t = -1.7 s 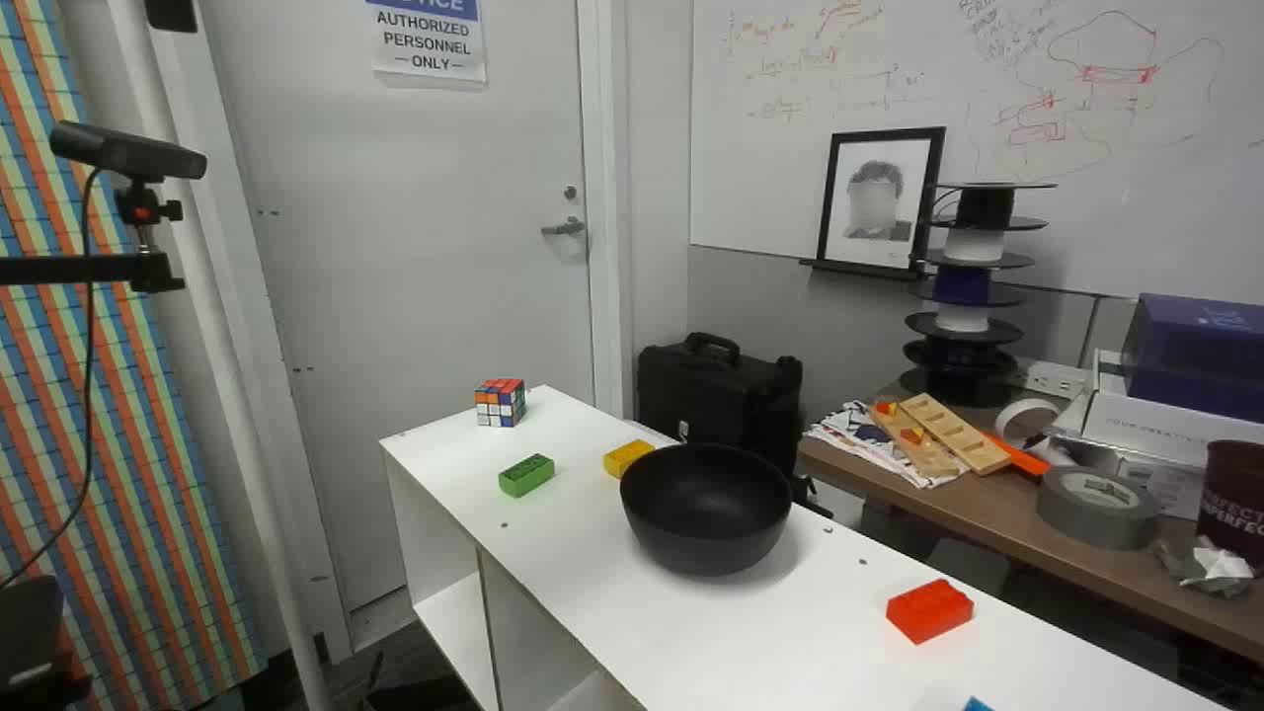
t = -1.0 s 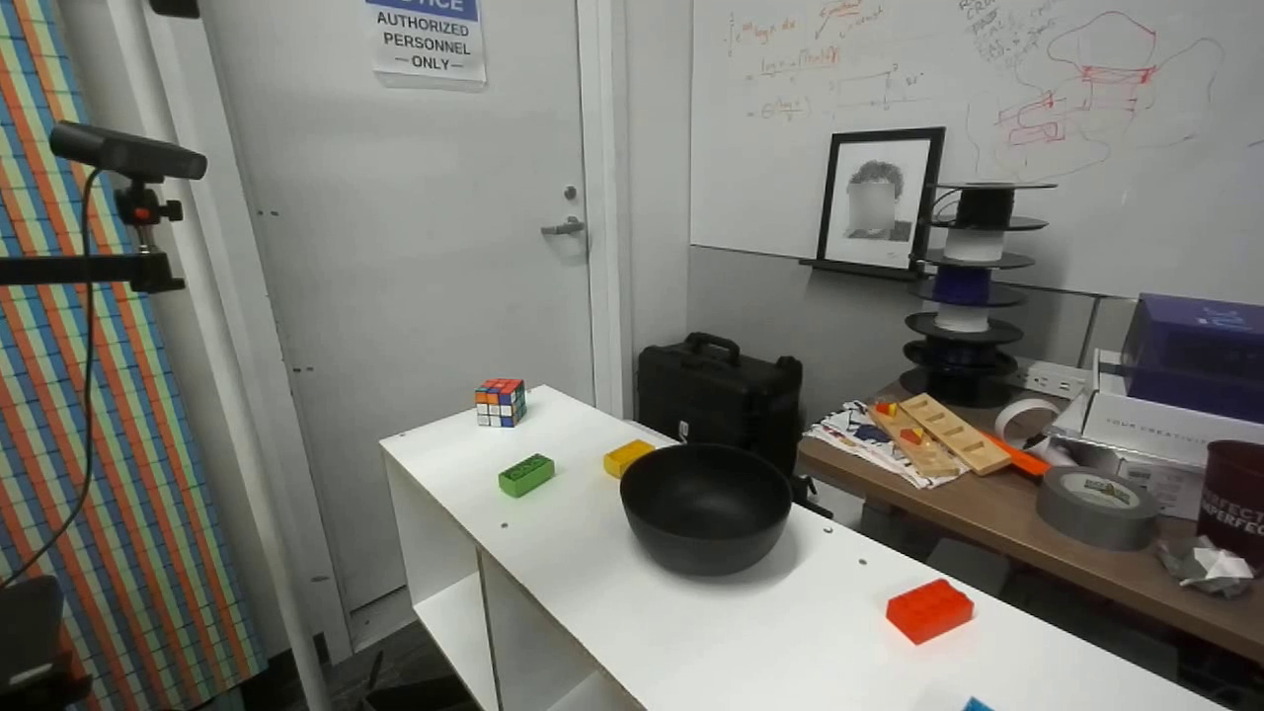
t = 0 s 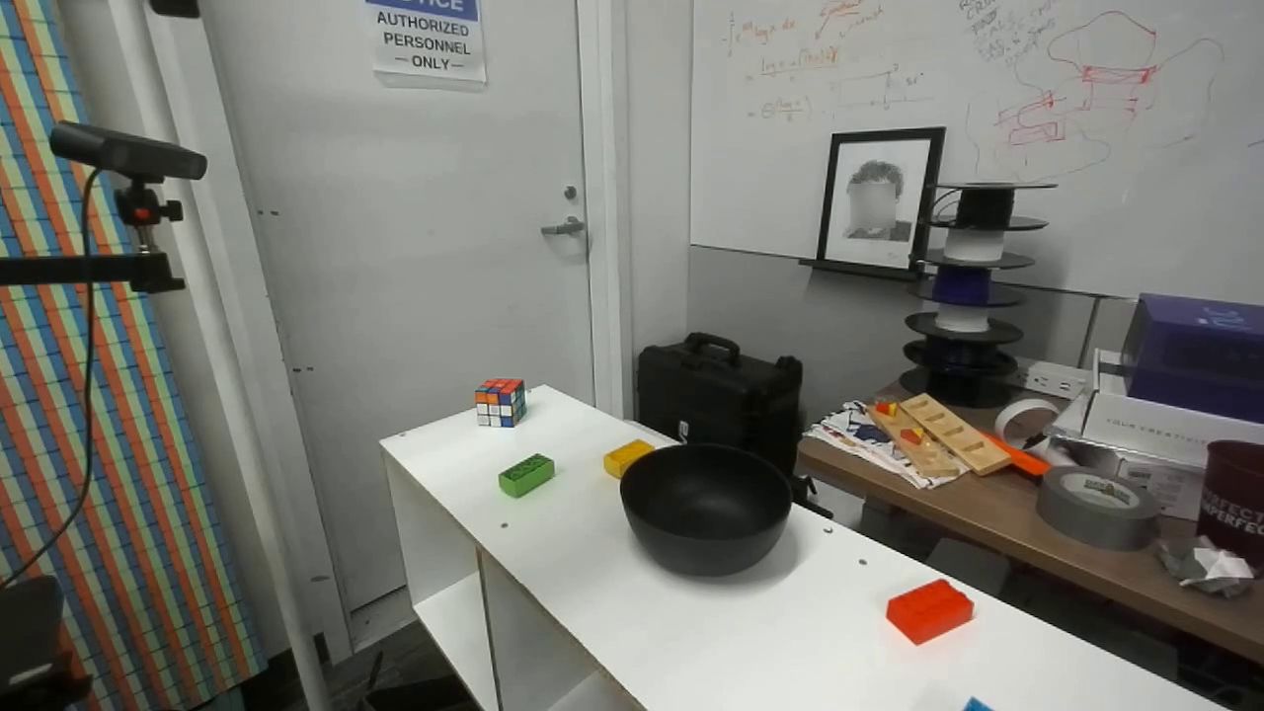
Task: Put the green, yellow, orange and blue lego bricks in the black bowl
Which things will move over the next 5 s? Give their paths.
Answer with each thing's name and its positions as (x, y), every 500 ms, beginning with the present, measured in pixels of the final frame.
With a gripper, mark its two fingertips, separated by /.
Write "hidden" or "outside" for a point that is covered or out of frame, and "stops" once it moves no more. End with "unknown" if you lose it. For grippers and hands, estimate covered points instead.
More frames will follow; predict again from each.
green lego brick: (525, 474) (525, 474) (525, 474) (525, 474) (525, 474) (525, 474) (545, 456) (575, 429) (604, 402) (659, 428) (708, 465)
gripper: outside/(181, 9) (299, 44)/(297, 95) (511, 315)/(473, 314) (514, 421)/(485, 397) (528, 480)/(498, 453) (539, 484)/(507, 460) (538, 477)/(514, 460) (537, 482)/(526, 472) (593, 422)/(586, 410) (700, 453)/(692, 434) (723, 483)/(717, 462)

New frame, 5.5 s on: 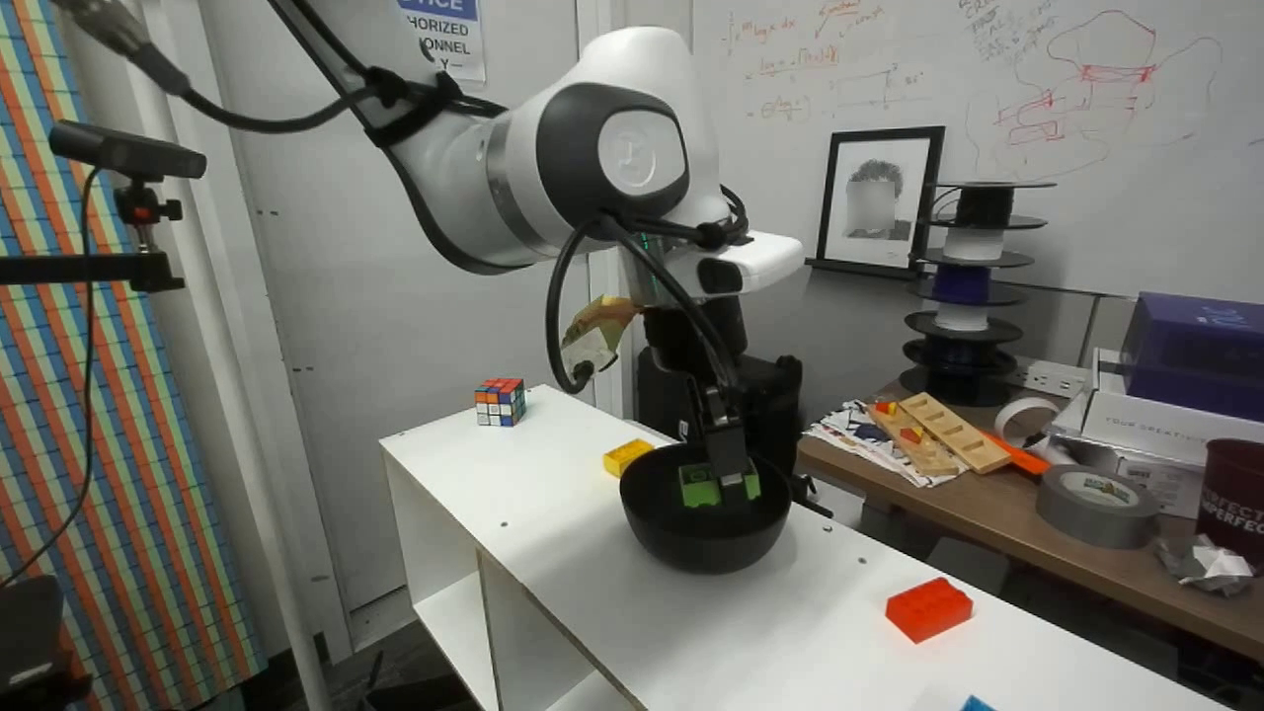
green lego brick: (719, 482) (690, 494) (698, 522) stops
gripper: (736, 504)/(729, 483) (762, 473)/(742, 434) (678, 369)/(659, 343) (549, 298)/(531, 288) (555, 303)/(536, 293) (583, 347)/(551, 335) (655, 395)/(604, 378) (656, 403)/(606, 385) (653, 434)/(607, 409) (649, 463)/(605, 436) (651, 477)/(613, 452)

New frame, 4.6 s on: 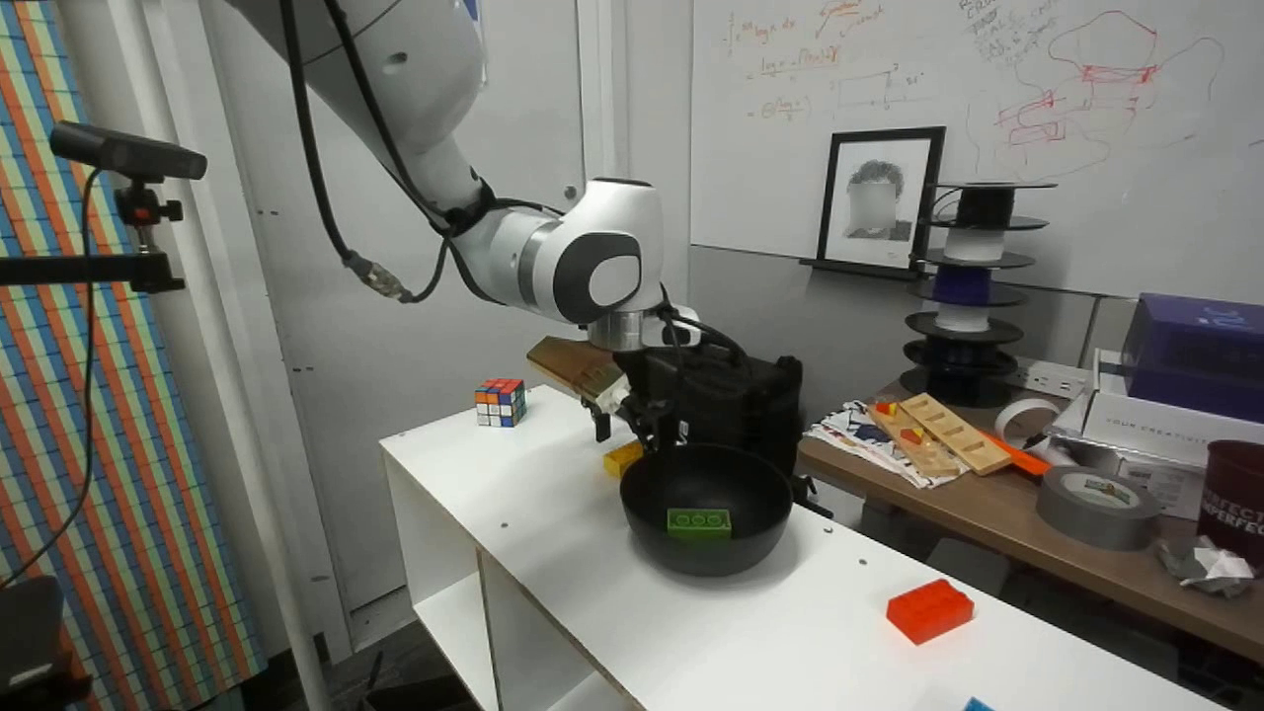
yellow lego brick: (630, 458) (628, 458) (603, 451) (618, 433) (650, 411) (681, 417) (704, 482) (715, 529) stops
gripper: (649, 469)/(605, 441) (648, 473)/(615, 451) (609, 453)/(593, 442) (625, 416)/(609, 407) (678, 363)/(661, 357) (687, 418)/(669, 409) (729, 453)/(691, 435) (698, 307)/(645, 306) (626, 249)/(579, 255) (630, 249)/(583, 255) (694, 241)/(639, 245)

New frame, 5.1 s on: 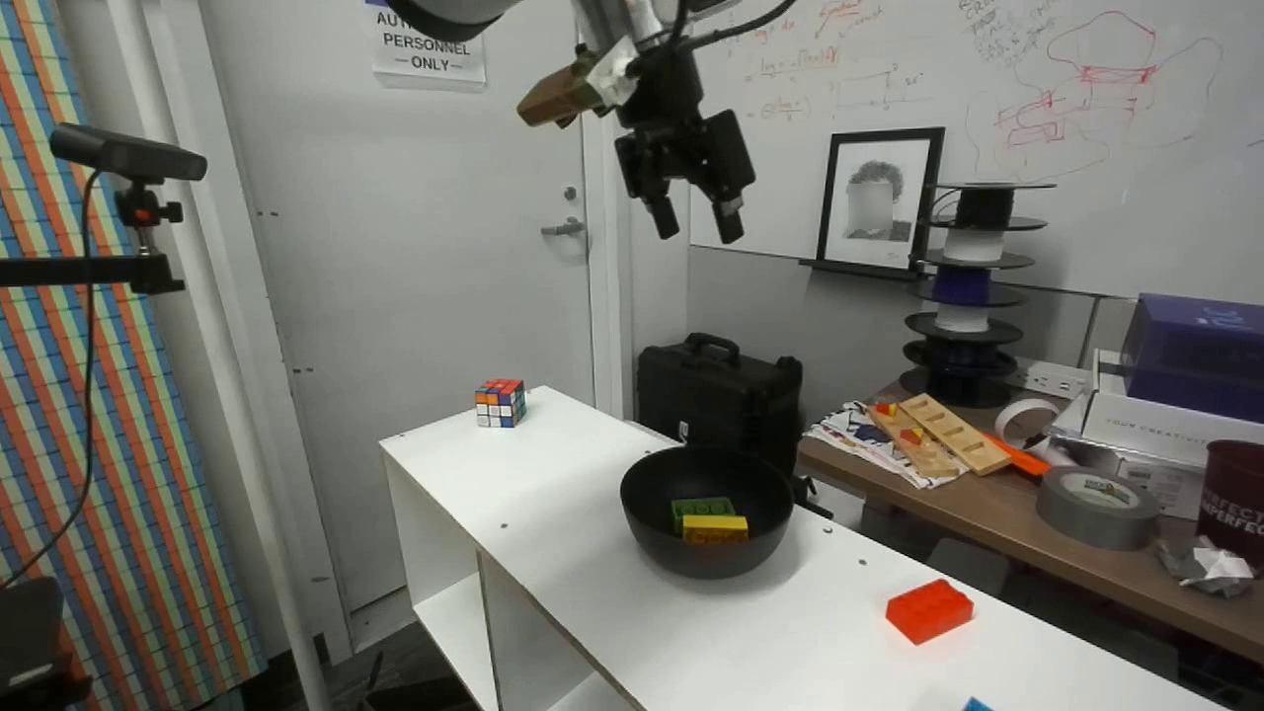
orange lego brick: (928, 610) (928, 610) (928, 610) (928, 610) (928, 610) (928, 610) (928, 610) (928, 610) (917, 602) (900, 589) (881, 585)
gripper: (733, 239)/(673, 237) (906, 304)/(830, 265) (967, 467)/(882, 382) (1063, 619)/(953, 505) (1057, 637)/(954, 535) (991, 623)/(911, 534) (983, 674)/(905, 577) (988, 657)/(912, 565) (974, 669)/(903, 580) (923, 606)/(895, 571) (897, 603)/(873, 572)

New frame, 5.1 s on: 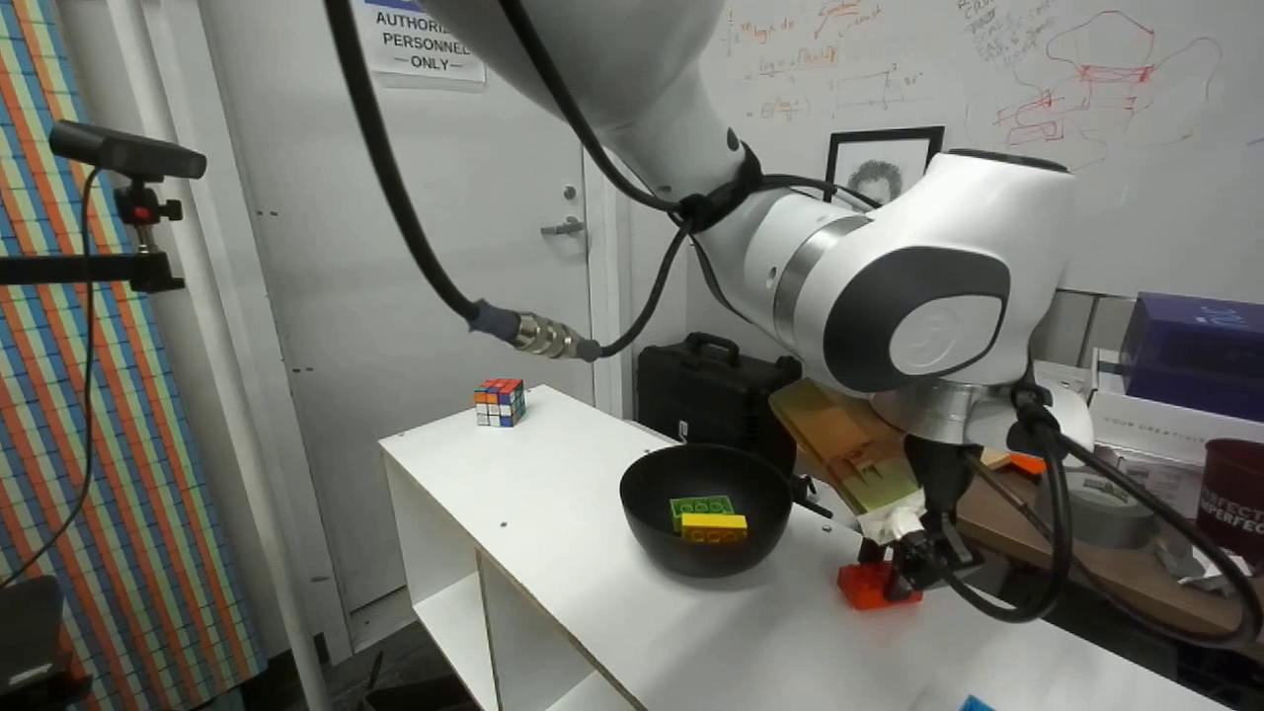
orange lego brick: (879, 585) (836, 451) (755, 419) (705, 482) (689, 492) stops
gripper: (895, 600)/(872, 569) (856, 464)/(832, 442) (769, 411)/(749, 393) (748, 452)/(711, 410) (816, 410)/(751, 359) (911, 443)/(814, 373) (893, 440)/(802, 373) (894, 458)/(801, 385) (932, 584)/(812, 474) outside/(877, 646) outside/(910, 667)

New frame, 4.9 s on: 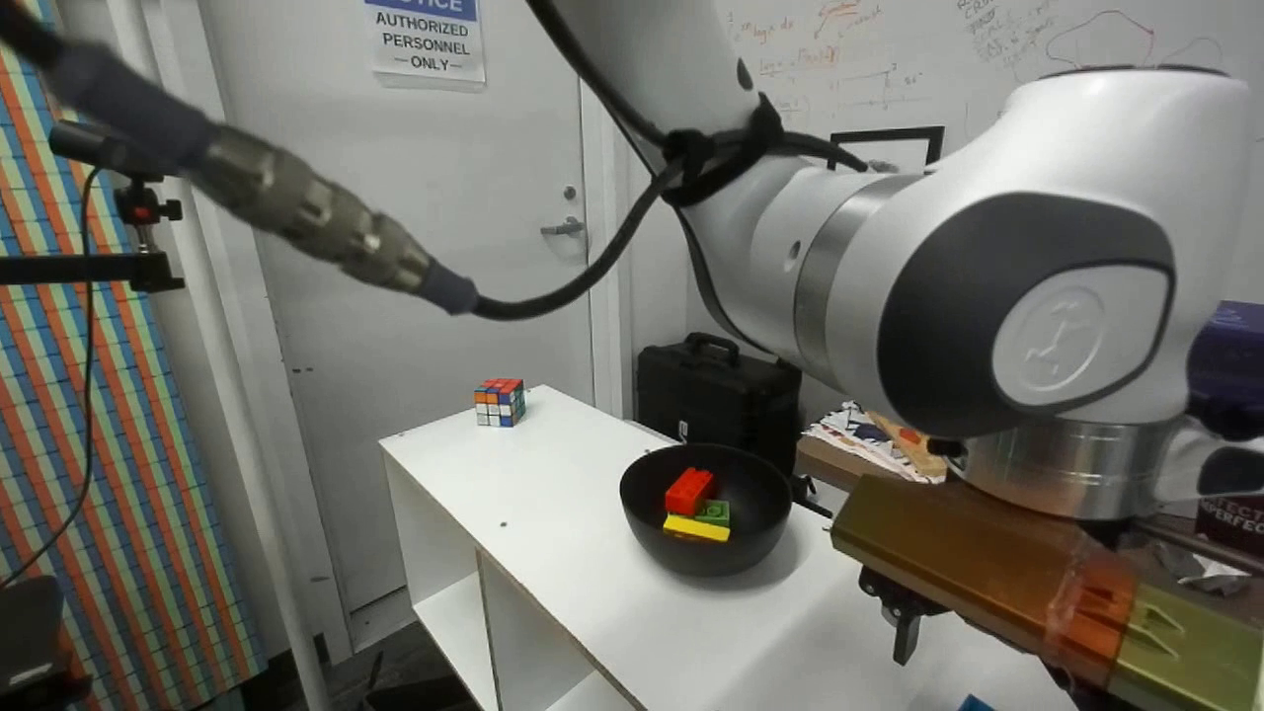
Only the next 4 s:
blue lego brick: (978, 707) (978, 707) hidden (1015, 707) (915, 498) (814, 454) (777, 480) (730, 517) (727, 519)
gripper: outside/(909, 665) outside/(924, 705) outside outside (949, 517)/(902, 499) (821, 471)/(788, 455) (798, 481)/(761, 461) (842, 468)/(758, 429) (917, 436)/(814, 389)

